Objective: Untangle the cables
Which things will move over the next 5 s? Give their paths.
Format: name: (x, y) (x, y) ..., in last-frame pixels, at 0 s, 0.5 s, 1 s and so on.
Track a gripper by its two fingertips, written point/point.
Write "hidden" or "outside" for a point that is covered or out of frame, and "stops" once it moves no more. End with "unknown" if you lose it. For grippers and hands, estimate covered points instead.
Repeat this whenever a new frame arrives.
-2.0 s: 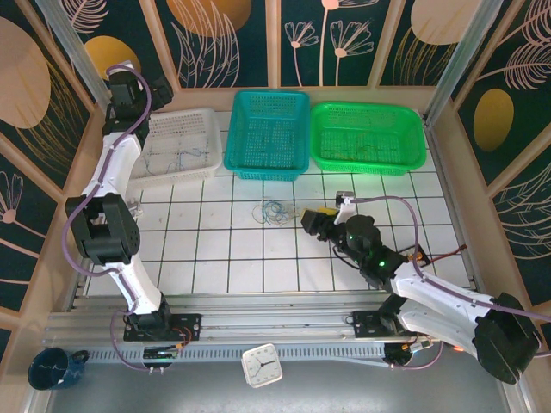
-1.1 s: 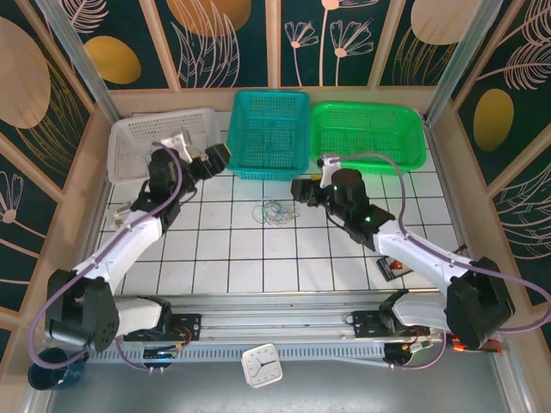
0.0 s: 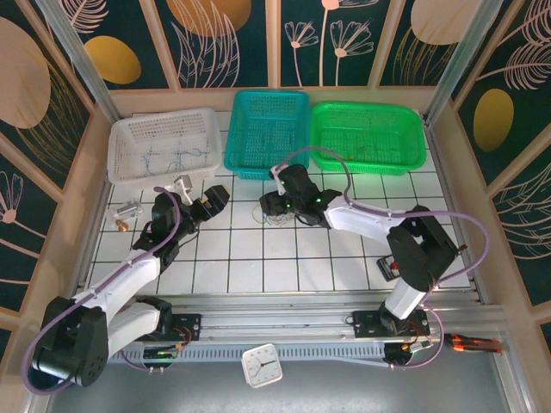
yellow cable: (270, 214) (270, 214) (270, 214) (274, 214) (278, 213) (281, 206) (285, 199) (290, 189) (297, 166) (314, 144) (353, 135)
blue cable: (274, 212) (274, 212) (274, 212) (276, 212) (278, 213) (279, 213) (281, 213) (282, 214) (279, 222) (276, 228) (275, 228)
robot's left gripper: (209, 201)/(226, 189) (210, 201)/(227, 189) (210, 201)/(227, 189) (214, 201)/(231, 191) (238, 209)/(258, 208) (260, 203)/(281, 208) (268, 206)/(288, 212) (269, 212)/(285, 217) (269, 222)/(282, 225) (265, 217)/(284, 222) (264, 212)/(283, 217)
robot's right gripper: (265, 201)/(280, 195) (266, 202)/(280, 196) (274, 200)/(274, 200) (273, 185)/(274, 185) (278, 179)/(278, 179) (277, 178)/(278, 178) (279, 172)/(280, 172) (293, 156)/(294, 156) (306, 141)/(306, 141) (337, 125)/(338, 125) (376, 113)/(376, 113)

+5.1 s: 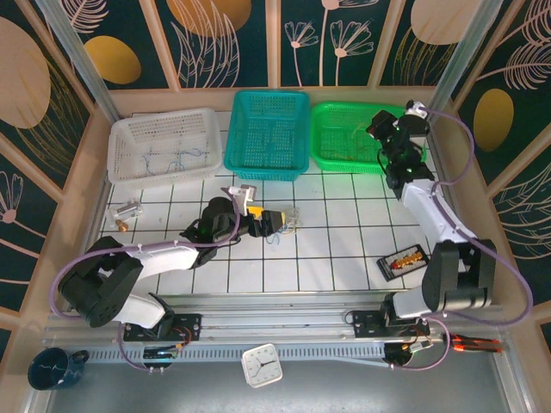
yellow cable: (362, 134) (368, 144) stops
robot's left gripper: (264, 210)/(283, 214) (262, 206)/(282, 209) (253, 196)/(276, 197) (244, 183)/(269, 182) (237, 171)/(264, 169) (247, 184)/(274, 180) (235, 196)/(260, 189) (221, 197)/(244, 188) (222, 199)/(244, 189) stops
robot's right gripper: (381, 113)/(381, 114) (387, 103)/(396, 114) (374, 107)/(383, 116) (339, 132)/(350, 138) (319, 176)/(331, 179) (298, 207)/(311, 206) (274, 212)/(285, 209) (269, 211)/(281, 207) (272, 214)/(282, 210) (278, 212)/(278, 212) (279, 194)/(280, 194)

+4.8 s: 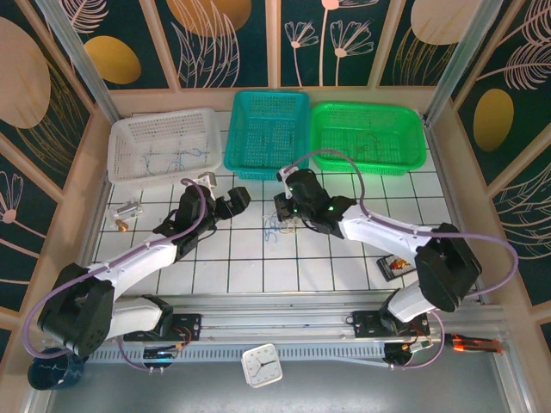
white cable: (282, 222) (283, 219) (288, 215) (288, 214) (283, 209) (283, 194) (287, 184) (290, 182) (290, 196) (288, 200) (284, 180)
blue cable: (275, 227) (278, 221) (285, 218) (284, 217) (282, 219) (278, 219) (280, 216) (284, 216) (286, 228) stops
white cable: (281, 224) (280, 223) (284, 222) (284, 222) (282, 229) (279, 223) (281, 221) (284, 222) (285, 234) stops
robot's left gripper: (223, 201)/(245, 192) (232, 199)/(252, 195) (256, 206)/(276, 213) (268, 199)/(287, 209) (278, 202)/(290, 208) (272, 218)/(284, 223) (271, 226)/(281, 229) (268, 228)/(280, 233) (263, 219)/(279, 228) (275, 211)/(290, 221) (284, 215)/(291, 219)
robot's right gripper: (278, 199)/(278, 199) (282, 187)/(283, 187) (288, 177)/(288, 177) (283, 177)/(284, 177) (281, 165)/(281, 165) (289, 141)/(289, 141) (294, 115)/(295, 115) (297, 110)/(298, 110) (293, 128)/(293, 128) (290, 131)/(290, 131) (282, 118)/(282, 118)

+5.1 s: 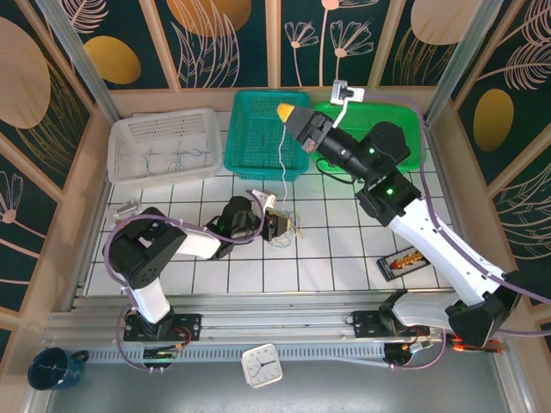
white cable: (283, 176) (313, 112) (300, 112) (289, 116) (278, 120) (281, 156) stops
robot's left gripper: (285, 218)/(289, 221) (277, 230)/(281, 232) (274, 217)/(287, 223) (260, 210)/(280, 217) (237, 198)/(260, 200) (231, 198)/(255, 199) (236, 203)/(260, 203) (242, 205)/(265, 203) (243, 208)/(267, 206) (246, 211)/(269, 209) (247, 212)/(270, 210)
robot's right gripper: (280, 108)/(280, 108) (330, 48)/(330, 48) (337, 42)/(337, 42) (306, 57)/(306, 57) (289, 60)/(289, 60) (277, 87)/(285, 92) (294, 103)/(303, 107) (298, 157)/(308, 159) (301, 205)/(311, 206) (298, 224)/(307, 224) (296, 225)/(303, 225)

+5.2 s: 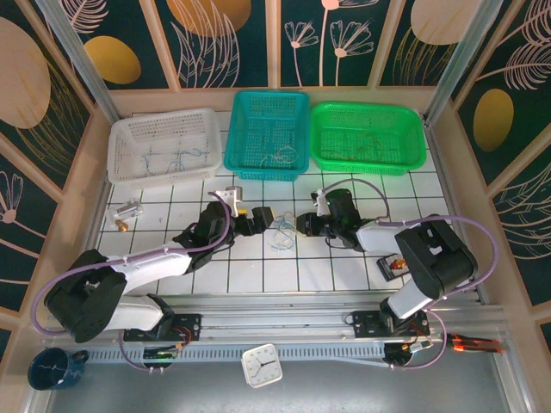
blue cable: (283, 231) (281, 227) (278, 223) (277, 222) (277, 222) (276, 223) (276, 222) (276, 221) (275, 221) (275, 219) (274, 213)
robot's left gripper: (247, 212)/(270, 210) (247, 212)/(270, 210) (247, 212)/(271, 211) (247, 212)/(271, 211) (246, 213)/(270, 211) (246, 188)/(271, 185) (251, 204)/(267, 202) (262, 219)/(272, 221) (265, 220)/(269, 221) (265, 215)/(265, 215) (267, 203)/(267, 203)
robot's right gripper: (296, 223)/(300, 223) (296, 213)/(296, 213) (299, 205)/(299, 205) (300, 208)/(300, 208) (302, 217)/(309, 217) (307, 184)/(317, 183) (302, 195)/(314, 195) (291, 213)/(302, 213) (285, 211)/(293, 213) (286, 218)/(292, 220) (286, 218)/(292, 221)

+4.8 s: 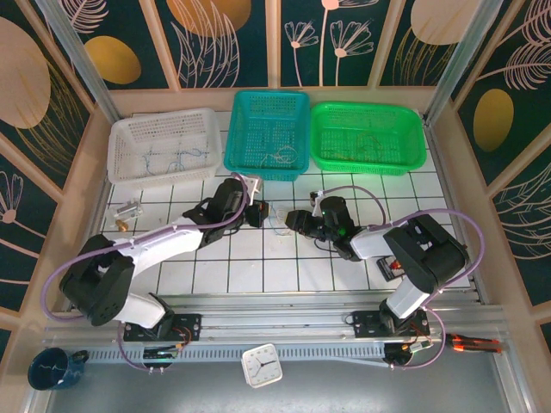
blue cable: (275, 217) (273, 207) (276, 205) (279, 203) (279, 203) (279, 202) (278, 199) (276, 195) (275, 182) (279, 187) (278, 206)
robot's left gripper: (267, 207)/(267, 207) (269, 194)/(269, 194) (267, 181)/(267, 181) (267, 187)/(267, 187) (268, 186)/(268, 186) (268, 186)/(268, 186) (268, 186)/(268, 186) (268, 186)/(268, 186) (262, 203)/(266, 203) (251, 194)/(270, 201) (262, 175)/(281, 189)
robot's right gripper: (286, 218)/(292, 220) (286, 219)/(293, 221) (290, 224)/(297, 226) (290, 207)/(298, 210) (295, 199)/(306, 203) (304, 191)/(313, 196) (296, 195)/(306, 202) (288, 198)/(288, 198) (296, 144)/(297, 144) (287, 148)/(287, 148) (281, 162)/(281, 162)

